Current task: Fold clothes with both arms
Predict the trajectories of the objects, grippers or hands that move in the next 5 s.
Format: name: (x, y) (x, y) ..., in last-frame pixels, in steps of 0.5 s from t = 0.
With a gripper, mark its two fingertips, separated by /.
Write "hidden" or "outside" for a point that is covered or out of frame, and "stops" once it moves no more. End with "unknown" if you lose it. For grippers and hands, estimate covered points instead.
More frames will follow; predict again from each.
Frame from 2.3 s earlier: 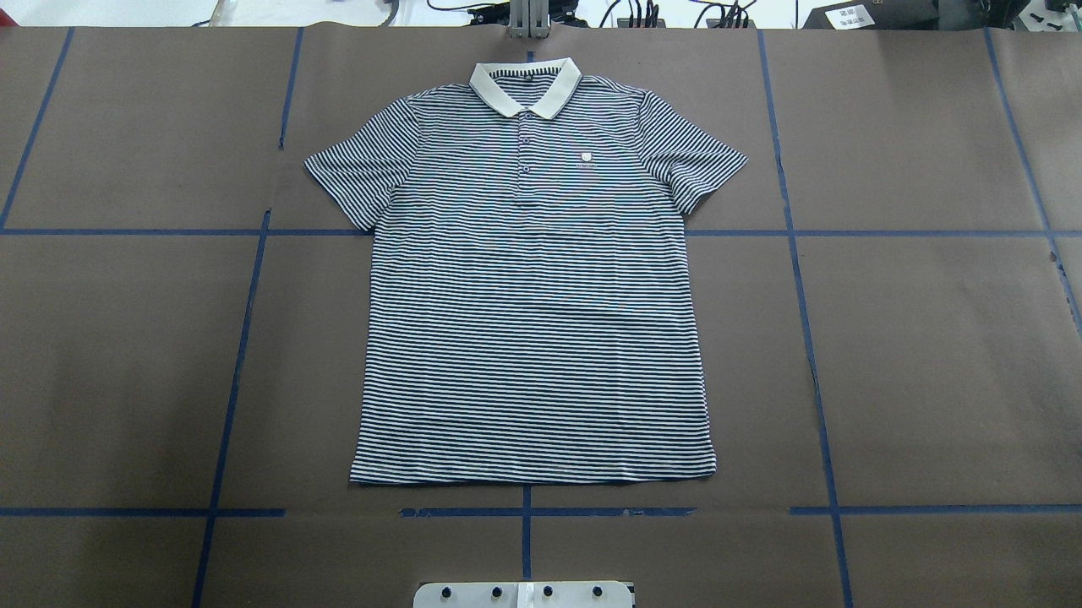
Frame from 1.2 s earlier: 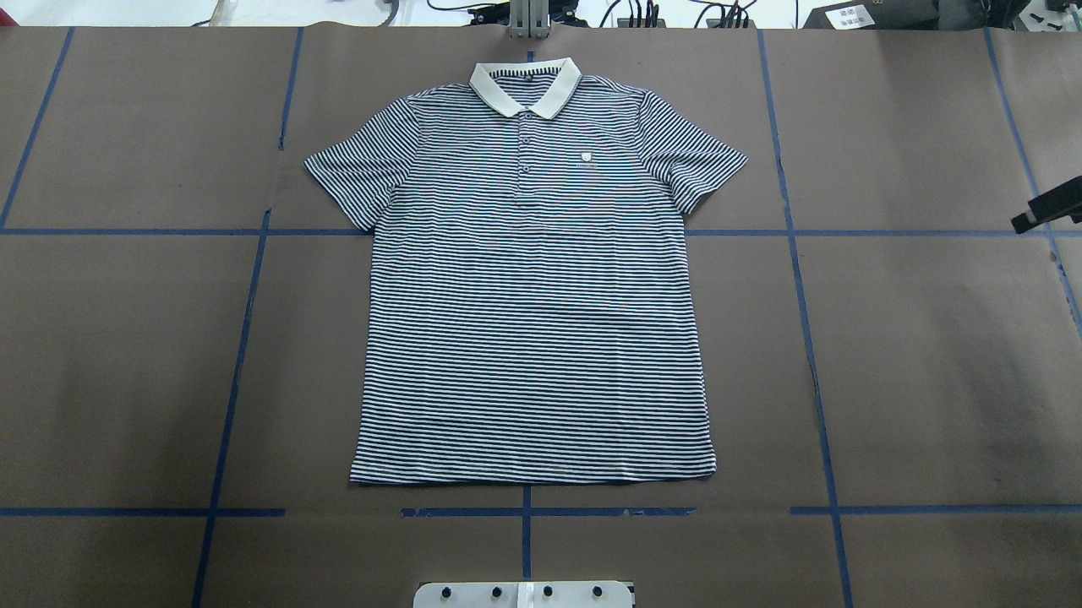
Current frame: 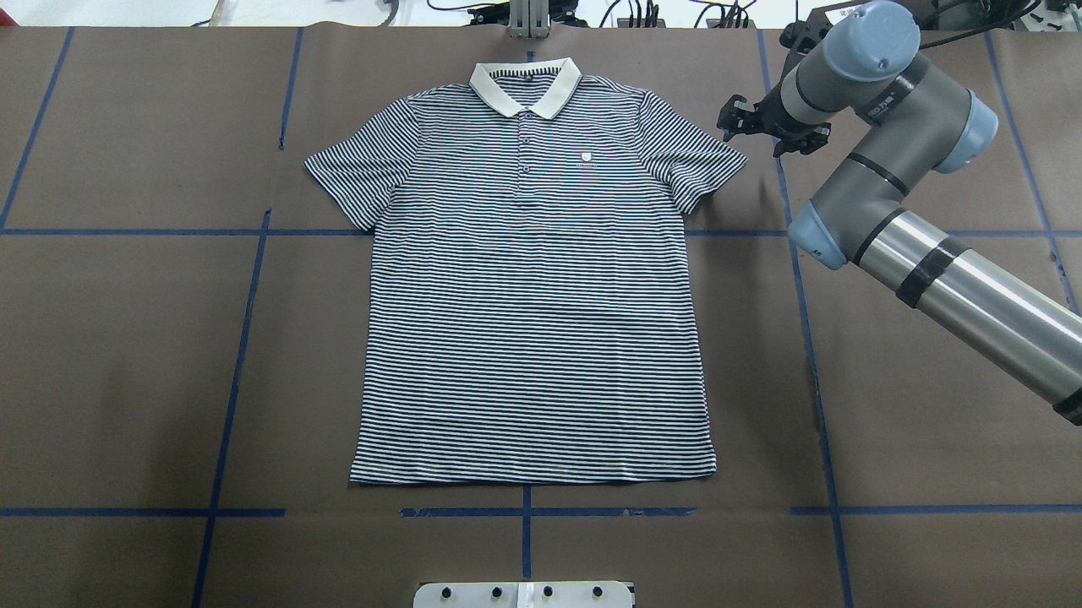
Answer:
robot's left gripper: outside outside outside outside outside outside outside outside/(4, 173) (183, 159)/(242, 161) (256, 159)/(311, 156) (275, 163)/(320, 159)
robot's right gripper: (726, 137)/(773, 152) (725, 145)/(767, 156) (728, 152)/(761, 160) (740, 156)/(741, 156) (707, 138)/(707, 138) (637, 138)/(637, 138) (610, 137)/(611, 137) (610, 126)/(623, 129) (611, 117)/(664, 131) (649, 137)/(705, 153) (656, 137)/(712, 154)

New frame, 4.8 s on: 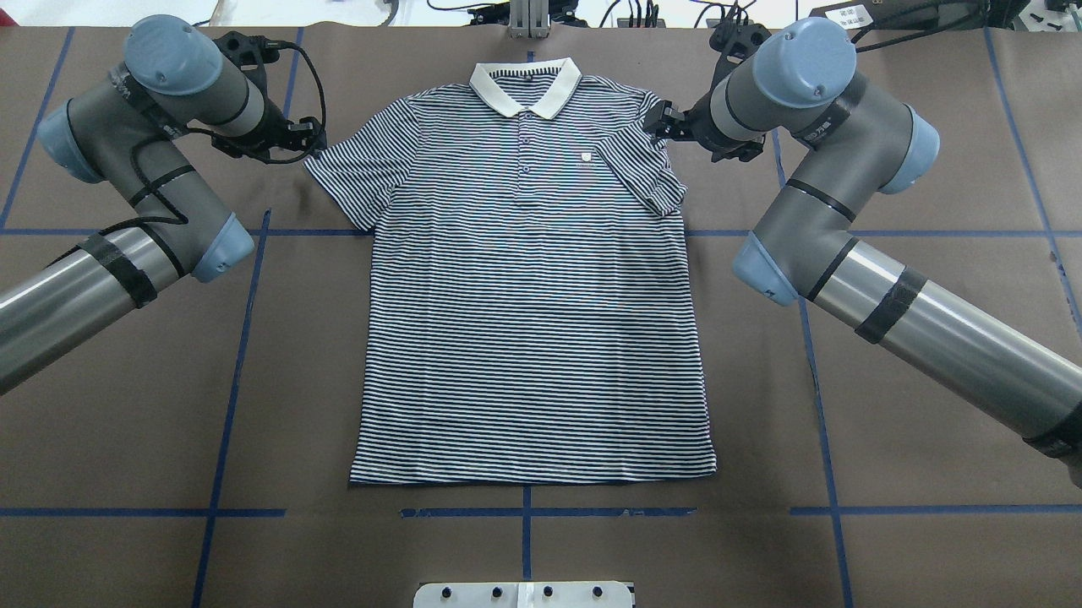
robot's left gripper: (269, 160)/(319, 156) (284, 161)/(323, 157) (298, 167)/(331, 165) (315, 166)/(324, 166) (356, 146)/(357, 146) (423, 163)/(423, 162) (448, 161)/(448, 161) (440, 160)/(464, 150) (436, 186)/(475, 171) (404, 228)/(443, 214) (393, 236)/(432, 222)
robot's right gripper: (655, 139)/(711, 155) (658, 135)/(714, 152) (663, 134)/(719, 151) (667, 137)/(723, 153) (671, 139)/(727, 156) (679, 145)/(734, 162) (684, 149)/(738, 166) (684, 150)/(739, 167) (666, 209)/(719, 234) (629, 381)/(686, 415) (678, 456)/(727, 494)

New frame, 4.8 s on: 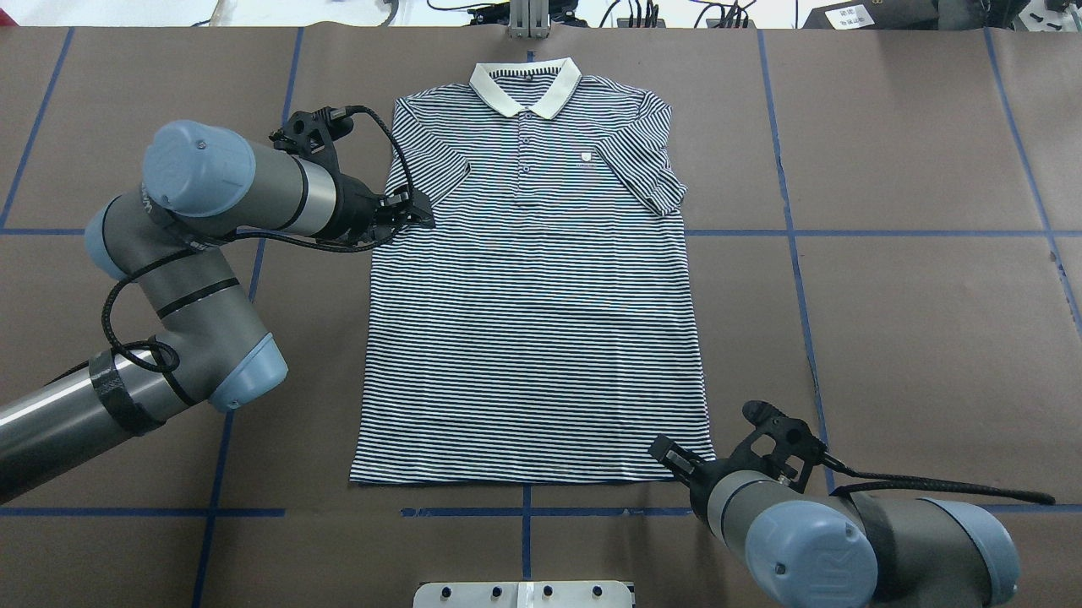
robot's left gripper: (394, 235)/(433, 221) (393, 236)/(432, 222) (391, 238)/(431, 224) (390, 239)/(429, 225) (390, 240)/(429, 226) (391, 240)/(430, 225) (396, 258)/(437, 244) (362, 362)/(403, 351) (345, 429)/(386, 421) (340, 459)/(379, 452) (349, 472)/(377, 467)
robot's right gripper: (660, 446)/(713, 484) (684, 461)/(729, 496) (689, 459)/(731, 491) (690, 452)/(727, 481) (690, 452)/(718, 475) (701, 463)/(704, 465) (686, 454)/(687, 454) stops

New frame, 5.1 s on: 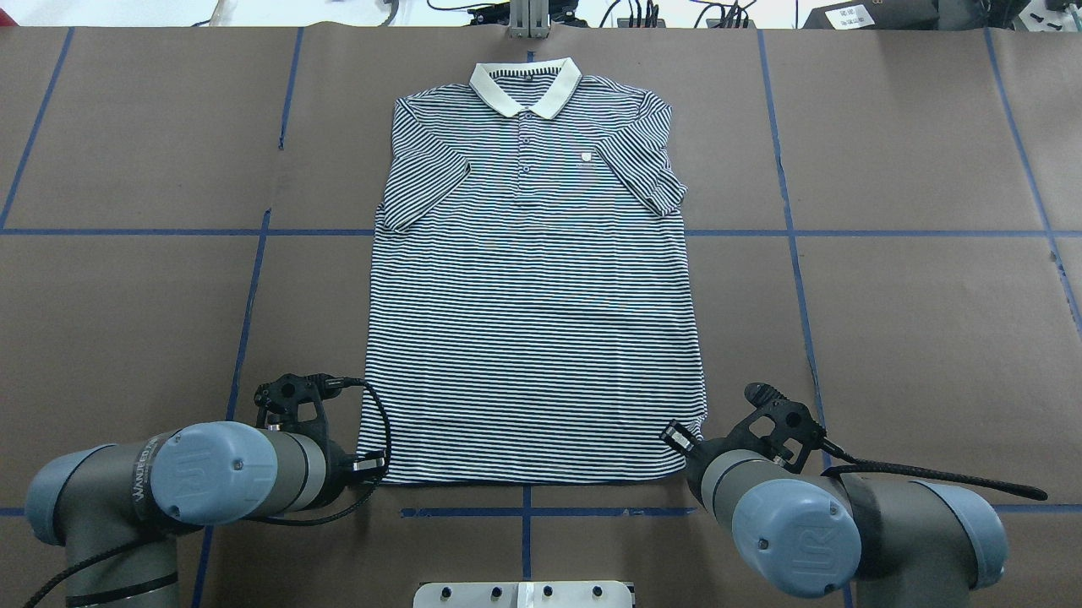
striped polo shirt: (531, 284) (531, 285) (535, 303) (539, 320) (540, 306) (539, 263) (538, 236) (538, 228) stops
robot's left gripper: (349, 474)/(376, 469) (358, 483)/(373, 480) (373, 493)/(373, 493) (371, 529)/(372, 529) (396, 437)/(396, 437) (402, 271)/(403, 271) (391, 184)/(391, 183) (384, 159)/(385, 158) (387, 157)/(388, 157) stops
robot's right gripper: (690, 447)/(690, 447) (688, 446)/(689, 447) (691, 460)/(692, 460) (723, 536)/(724, 537) (715, 433)/(716, 434) (685, 295)/(686, 296) (681, 184)/(681, 185) (672, 147)/(672, 148) (675, 147)/(676, 148) (674, 149)/(674, 149) (688, 184)/(688, 185)

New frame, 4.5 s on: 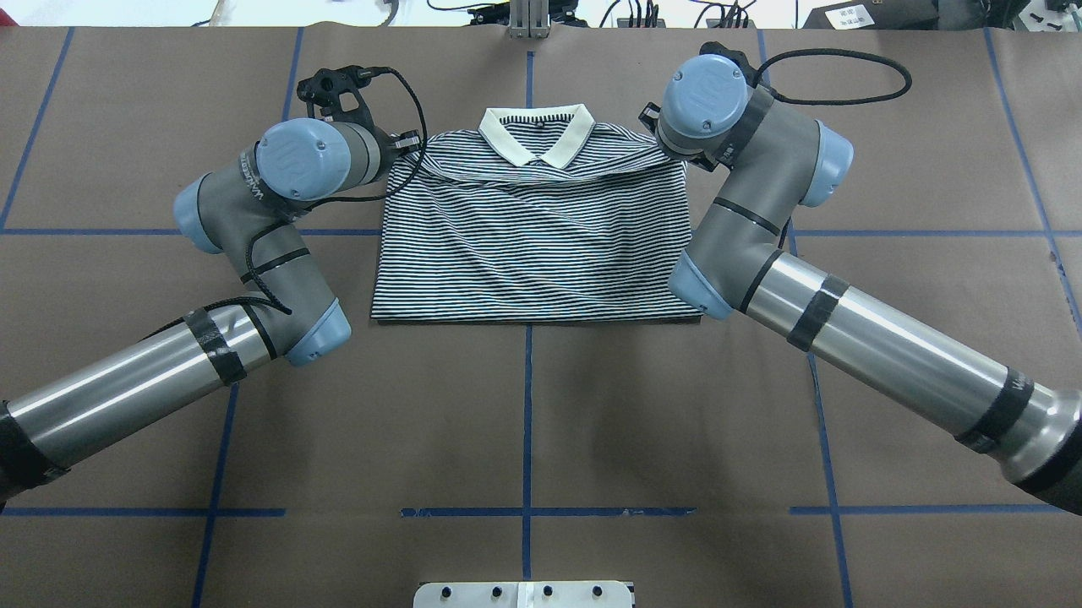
robot's right gripper: (674, 149)/(674, 150) (688, 185)/(689, 185) (694, 197)/(694, 197) (692, 165)/(693, 165) (684, 148)/(685, 148) (684, 151)/(686, 153) (674, 145)/(691, 157) (675, 135)/(701, 153) (690, 217)/(724, 246) (685, 272)/(719, 302) (679, 296)/(713, 323)

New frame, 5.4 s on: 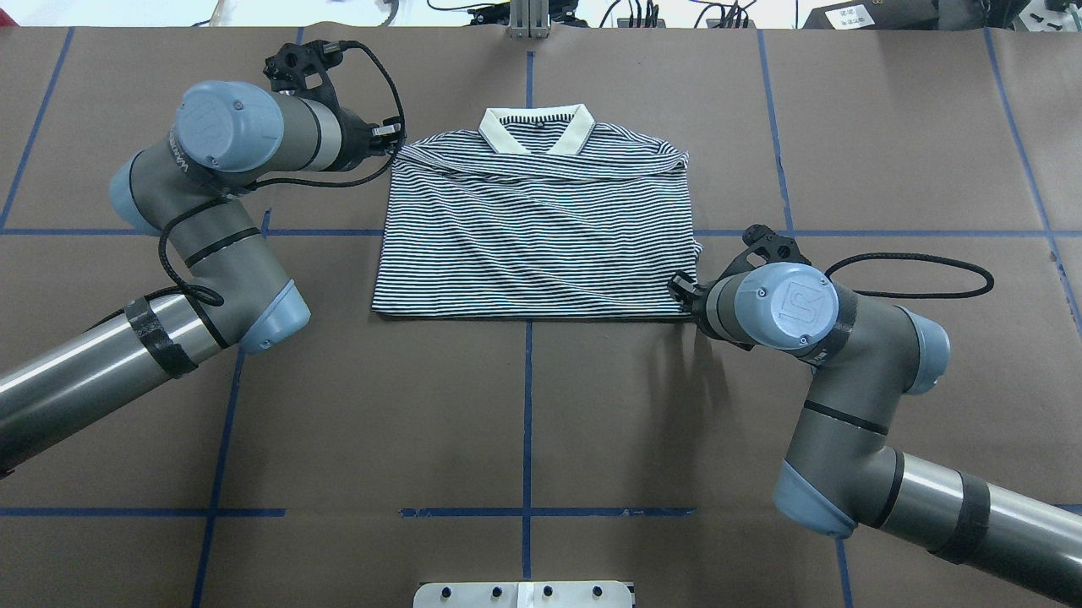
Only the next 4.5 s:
striped polo shirt: (538, 221) (567, 286) (596, 352) (625, 417) (626, 417) (626, 417) (626, 417) (616, 410) (590, 391) (564, 372)
robot's left gripper: (384, 149)/(398, 145) (384, 149)/(399, 145) (391, 144)/(405, 140) (415, 155)/(436, 148) (419, 250)/(441, 239) (414, 361)/(445, 346) (416, 401)/(447, 388) (413, 403)/(443, 391) (418, 390)/(419, 389) (390, 288)/(391, 288)
robot's right gripper: (683, 303)/(704, 320) (685, 313)/(686, 313) (700, 438)/(701, 438) outside (696, 528)/(745, 562) (666, 344)/(724, 397) (662, 314)/(717, 366) (662, 312)/(718, 365) (661, 312)/(717, 365) (654, 307)/(709, 360)

